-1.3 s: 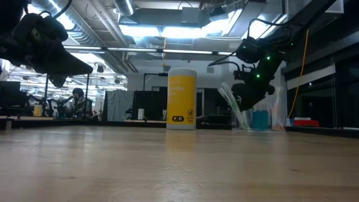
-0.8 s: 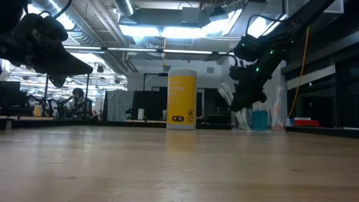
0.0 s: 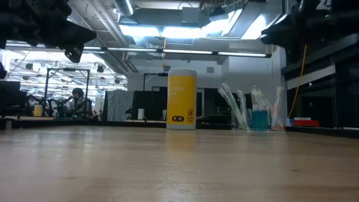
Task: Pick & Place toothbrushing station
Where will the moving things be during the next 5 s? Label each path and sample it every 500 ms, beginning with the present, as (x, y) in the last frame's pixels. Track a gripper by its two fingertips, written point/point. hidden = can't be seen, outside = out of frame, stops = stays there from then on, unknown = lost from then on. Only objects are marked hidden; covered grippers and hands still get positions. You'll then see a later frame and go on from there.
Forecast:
robot's left gripper: (96, 35)/(96, 35) (88, 46)/(88, 46) (94, 50)/(94, 50) stops
robot's right gripper: (259, 35)/(259, 40) (265, 22)/(265, 28) (273, 9)/(271, 15) (281, 13)/(278, 19) (293, 21)/(287, 28) (295, 40)/(289, 45) (287, 45)/(282, 50) stops

